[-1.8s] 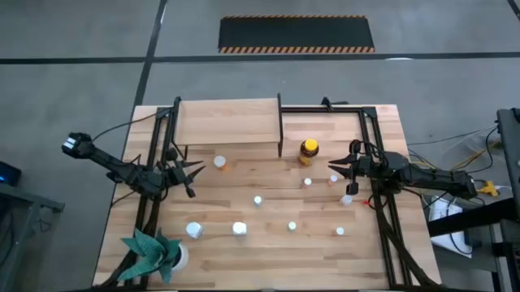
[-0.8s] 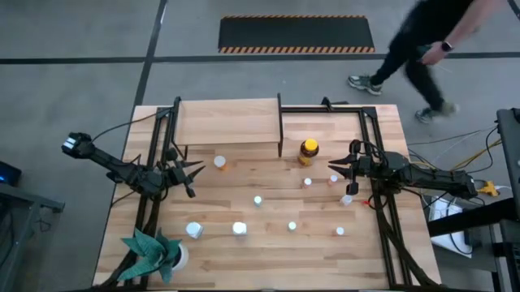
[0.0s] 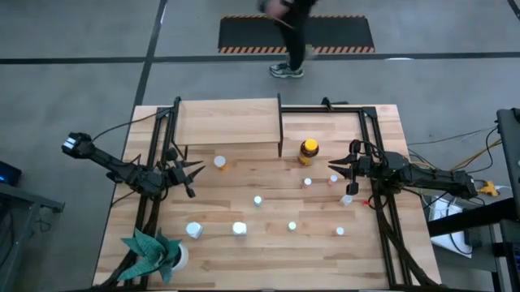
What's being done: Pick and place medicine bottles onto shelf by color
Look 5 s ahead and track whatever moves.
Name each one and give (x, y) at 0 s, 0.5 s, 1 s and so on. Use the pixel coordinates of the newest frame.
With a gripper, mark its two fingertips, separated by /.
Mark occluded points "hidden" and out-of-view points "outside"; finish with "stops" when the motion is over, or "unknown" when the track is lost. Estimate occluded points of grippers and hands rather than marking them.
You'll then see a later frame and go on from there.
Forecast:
robot's left gripper: (204, 163)/(205, 166) (204, 163)/(205, 166) (204, 163)/(205, 166) (203, 157)/(204, 160) (185, 142)/(186, 145) (180, 138)/(181, 141) (178, 142)/(180, 145) stops
robot's right gripper: (326, 168)/(326, 165) (326, 168)/(326, 165) (326, 168)/(326, 165) (328, 161)/(328, 158) (332, 154)/(332, 152) (338, 144)/(338, 142) (325, 136)/(326, 134) (311, 139)/(317, 128) (308, 148)/(317, 133) (305, 150)/(313, 137) (305, 148)/(310, 140)

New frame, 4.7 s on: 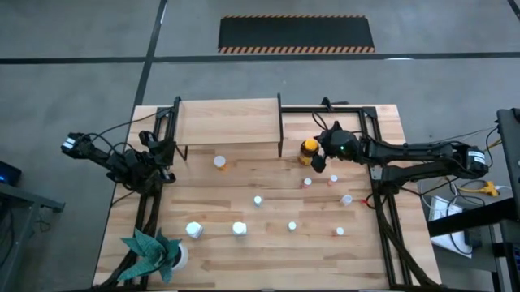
brown bottle with yellow cap: (308, 152) (308, 151) (283, 141) (257, 132) (237, 124) (237, 122) (237, 120) (236, 118) (234, 118) (219, 116) (210, 114)
robot's right gripper: (304, 150)/(312, 138) (305, 147)/(310, 139) (302, 121)/(306, 111) (258, 133)/(256, 122) (237, 115)/(233, 106) (238, 115)/(234, 106) (237, 113)/(233, 100) (249, 109)/(247, 100) (250, 120)/(250, 119) (228, 116)/(228, 116) (224, 113)/(224, 113)

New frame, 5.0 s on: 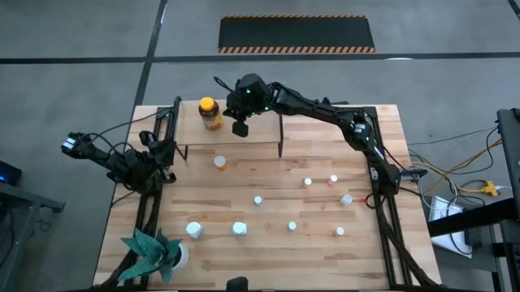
brown bottle with yellow cap: (210, 114) (204, 113) (199, 112) stops
robot's left gripper: (179, 142)/(181, 145) (179, 142)/(181, 145) (179, 142)/(181, 146) (188, 152)/(189, 156) (209, 159)/(209, 163) (239, 168)/(240, 172) (239, 180)/(241, 182) (233, 182)/(235, 184) (223, 178)/(226, 180) (216, 174)/(228, 176) (216, 168)/(228, 170)
robot's right gripper: (224, 113)/(224, 113) (215, 111)/(215, 111) (244, 155)/(244, 155) (278, 197)/(278, 197) (293, 195)/(293, 195) (299, 192)/(299, 192) (312, 186)/(312, 186) stops

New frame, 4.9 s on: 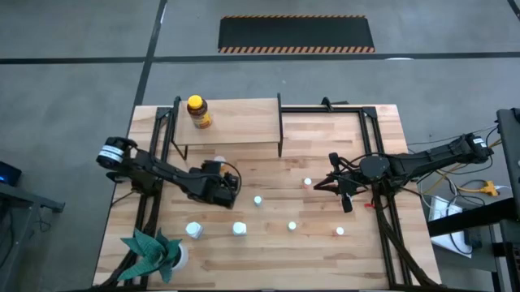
orange bottle with white cap: (221, 163) (222, 164) (222, 164) (223, 164) (227, 154) (232, 141) (236, 129) (253, 123) (257, 124) stops
robot's left gripper: (216, 169)/(228, 171) (216, 164)/(228, 166) (218, 163)/(228, 164) (220, 163)/(227, 164) (223, 168)/(230, 170) (245, 163)/(251, 170) (234, 125)/(242, 128) (254, 119)/(261, 122) (255, 121)/(262, 125) (253, 121)/(262, 126) (253, 128)/(262, 135)

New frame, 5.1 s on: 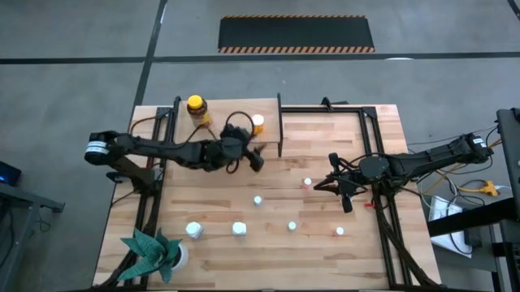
small blue bottle with white cap: (258, 201) (258, 201) (258, 201) (258, 201) (258, 201) (250, 175) (240, 139) (238, 134) (236, 129) stops
robot's left gripper: (258, 137)/(266, 146) (261, 185)/(265, 196) (256, 193)/(259, 204) (257, 195)/(260, 206) (258, 199)/(259, 203) (260, 183)/(262, 188) (237, 127)/(240, 131) (235, 125)/(238, 128) (235, 125)/(239, 130) (231, 121)/(236, 128) (247, 150)/(250, 160)

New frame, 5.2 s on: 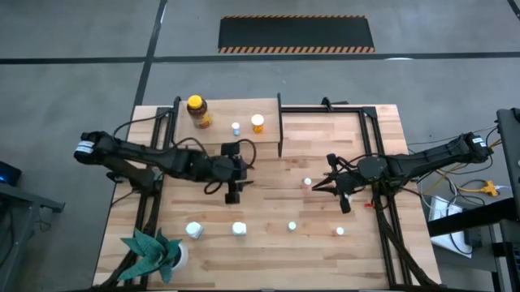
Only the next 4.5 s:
small pink bottle with white cap: (306, 183) (306, 183) (306, 183) (306, 183) (306, 183) (306, 183) (306, 183) (297, 144) (279, 104) (271, 97)
robot's left gripper: (254, 168)/(254, 179) (256, 160)/(257, 172) (245, 148)/(249, 160) (234, 143)/(238, 155) (234, 144)/(238, 156) (234, 144)/(238, 156) (234, 145)/(238, 156) (234, 145)/(238, 156) (234, 143)/(238, 154) (231, 138)/(236, 150)
robot's right gripper: (312, 189)/(312, 189) (308, 189)/(308, 188) (297, 189)/(296, 175) (311, 190)/(312, 175) (306, 186)/(307, 174) (304, 185)/(305, 177) (305, 184)/(306, 178) (298, 141)/(298, 136) (280, 100)/(281, 95) (270, 95)/(271, 90)

